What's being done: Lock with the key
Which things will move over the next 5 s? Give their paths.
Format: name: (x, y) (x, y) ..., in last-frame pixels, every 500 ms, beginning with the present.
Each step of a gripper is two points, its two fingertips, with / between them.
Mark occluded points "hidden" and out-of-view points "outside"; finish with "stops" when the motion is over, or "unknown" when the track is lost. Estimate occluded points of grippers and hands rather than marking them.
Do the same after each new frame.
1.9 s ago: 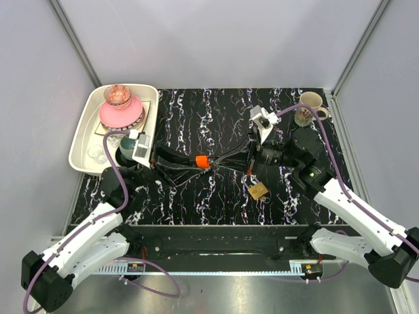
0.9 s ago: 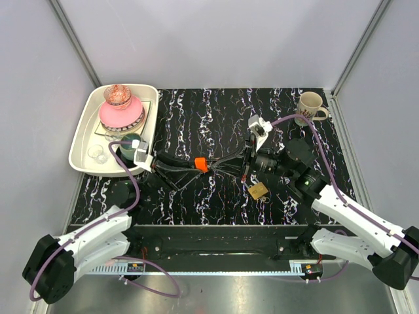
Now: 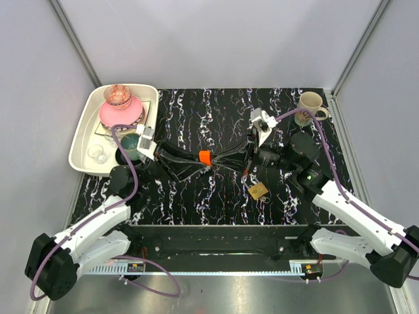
orange padlock: (208, 158) (209, 159) (209, 162) (207, 169) (205, 175) (205, 179) (206, 180) (206, 180) (206, 178) (211, 170) (214, 151)
black-headed keys: hidden hidden hidden hidden (191, 176) (192, 178) (192, 180) (191, 180) (187, 179) (177, 168) (178, 158)
robot's left gripper: (208, 159)/(208, 163) (208, 156)/(209, 160) (208, 163)/(208, 167) (207, 168)/(207, 173) (196, 156)/(202, 173) (188, 160)/(190, 172) (188, 173)/(189, 178) (188, 177)/(188, 177) (181, 177)/(181, 177) (172, 166)/(172, 166) (178, 149)/(178, 149)
robot's right gripper: (210, 160)/(210, 160) (209, 156)/(209, 156) (210, 173)/(212, 162) (210, 170)/(210, 170) (207, 177)/(207, 177) (208, 181)/(208, 181) (208, 179)/(208, 179) (208, 179)/(208, 179) (208, 178)/(208, 178) (214, 170)/(214, 170) (216, 153)/(216, 153)

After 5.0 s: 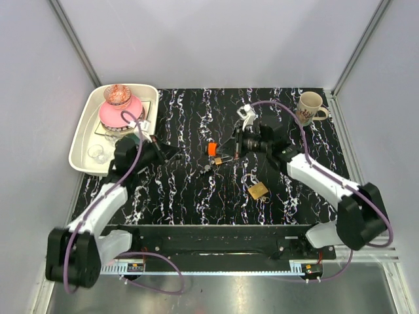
orange padlock: (214, 149) (221, 135) (225, 140) (228, 147) (231, 150) hidden hidden hidden hidden hidden (231, 150)
black-headed keys: (178, 157) (187, 148) (189, 152) (189, 157) hidden hidden hidden hidden hidden hidden hidden
robot's left gripper: (179, 148)/(179, 148) (190, 141)/(190, 141) (185, 145)/(194, 143) (185, 141)/(198, 140) (194, 158)/(207, 158) (197, 169)/(209, 167) (204, 159)/(215, 157) (209, 160)/(218, 159) (213, 161)/(221, 159) stops
robot's right gripper: (217, 150)/(217, 150) (224, 132)/(224, 132) (225, 142)/(225, 142) (227, 144)/(235, 147) (234, 140)/(249, 144) (232, 151)/(242, 153) (225, 158)/(231, 159) (223, 163)/(226, 164) (224, 159)/(226, 160) (223, 158)/(225, 158) (224, 162)/(225, 163)

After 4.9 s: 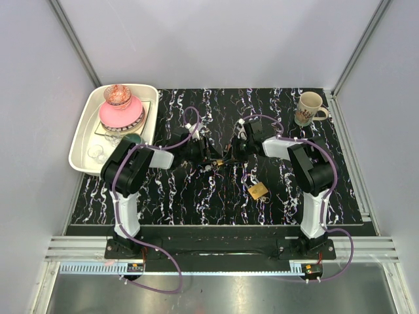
small long-shackle brass padlock: (223, 161) (223, 161) (221, 160) (219, 160) (217, 160) (214, 164) (211, 167) (210, 166) (208, 164) (206, 158) (206, 156)
small silver keys: (206, 169) (206, 169) (207, 169) (207, 168) (208, 168) (204, 172) (201, 174) (198, 173) (196, 172) (195, 164) (195, 163)
robot's left gripper: (215, 161)/(222, 158) (217, 160)/(222, 157) (219, 158)/(221, 157) (220, 160)/(222, 159) (213, 157)/(214, 158) (208, 164)/(209, 164) (207, 164)/(208, 165) (206, 162)/(207, 163) (204, 160)/(206, 161) (188, 150)/(195, 155) (196, 149)/(202, 162)
robot's right gripper: (224, 162)/(225, 162) (222, 164)/(223, 164) (221, 164)/(222, 164) (219, 158)/(226, 161) (219, 146)/(229, 143) (218, 156)/(219, 150) (212, 168)/(212, 162) (212, 170)/(212, 166) (210, 168)/(210, 168) (208, 163)/(208, 163) (208, 162)/(208, 162)

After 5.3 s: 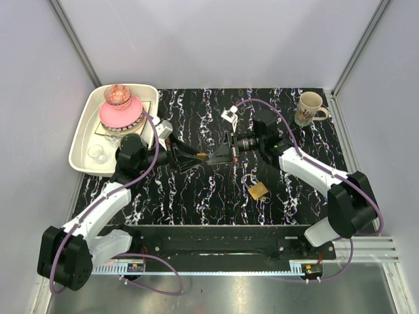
small long-shackle brass padlock: (206, 156) (206, 155) (206, 154) (206, 153) (202, 150) (199, 153) (199, 157) (198, 159) (197, 160) (195, 159) (194, 158)
small silver keys: (195, 163) (195, 163) (194, 163) (194, 163) (189, 160) (184, 163) (183, 167) (183, 168) stops
robot's left gripper: (200, 152)/(203, 160) (203, 155)/(204, 158) (204, 153)/(205, 158) (205, 154)/(205, 155) (199, 150)/(200, 150) (192, 154)/(192, 154) (192, 156)/(192, 157) stops
robot's right gripper: (208, 162)/(208, 162) (207, 162)/(207, 162) (207, 161)/(207, 161) (207, 161)/(207, 161) (211, 155)/(216, 145) (214, 152)/(218, 144) (210, 159)/(211, 154) (208, 160)/(208, 159) (207, 159)/(207, 159) (202, 158)/(202, 158) (200, 157)/(200, 157)

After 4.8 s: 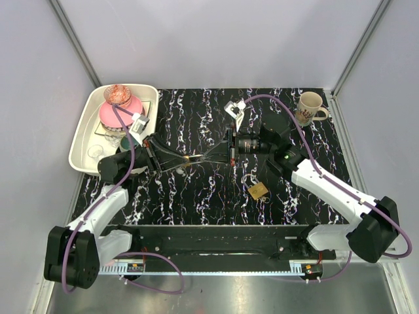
small long-shackle brass padlock: (194, 159) (193, 157) (195, 156) (196, 161) (195, 165) (196, 172) (208, 158) (220, 148) stops
small silver keys: (179, 169) (180, 168) (185, 170) (189, 177) (190, 181) (195, 186) (204, 170) (212, 158) (212, 157) (212, 158) (210, 160)
robot's left gripper: (190, 159)/(189, 159) (190, 156)/(190, 156) (197, 158)/(197, 158) (198, 163)/(198, 163) (196, 159)/(197, 163) (186, 138)/(192, 149) (182, 137)/(188, 147) (198, 144)/(198, 152) (211, 152)/(211, 156) (213, 152)/(213, 152) (210, 156)/(210, 156)
robot's right gripper: (200, 158)/(200, 158) (199, 154)/(199, 154) (196, 147)/(196, 147) (196, 151)/(196, 151) (196, 155)/(196, 155) (196, 163)/(196, 163) (214, 145)/(214, 145) (227, 137)/(227, 137) stops

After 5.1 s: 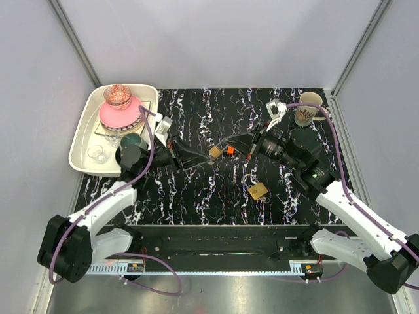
small long-shackle brass padlock: (218, 149) (218, 153) (216, 166) (214, 177) (213, 185) (213, 184) hidden hidden hidden hidden hidden
large brass padlock: (255, 188) (255, 188) (255, 188) (255, 188) (255, 188) (255, 188) (255, 188) (254, 188) (252, 188) (249, 187) (243, 185)
small silver keys: (210, 160) (200, 174) (194, 180) (191, 185) (197, 184) (196, 183) hidden hidden hidden hidden hidden
robot's left gripper: (209, 158)/(209, 158) (199, 173)/(199, 173) (191, 173)/(191, 173) (184, 181)/(194, 180) (181, 167)/(194, 168) (183, 164)/(195, 166) (207, 179)/(217, 180) (232, 191)/(241, 190) (236, 189)/(243, 187) (230, 189)/(239, 186) (225, 182)/(234, 180)
robot's right gripper: (226, 137)/(226, 137) (226, 137)/(226, 137) (222, 150)/(222, 150) (216, 169)/(216, 169) (213, 175)/(216, 175) (211, 163)/(225, 162) (235, 155)/(253, 157) (256, 172)/(273, 179) (250, 179)/(265, 187) (244, 191)/(255, 199) (227, 183)/(237, 191)

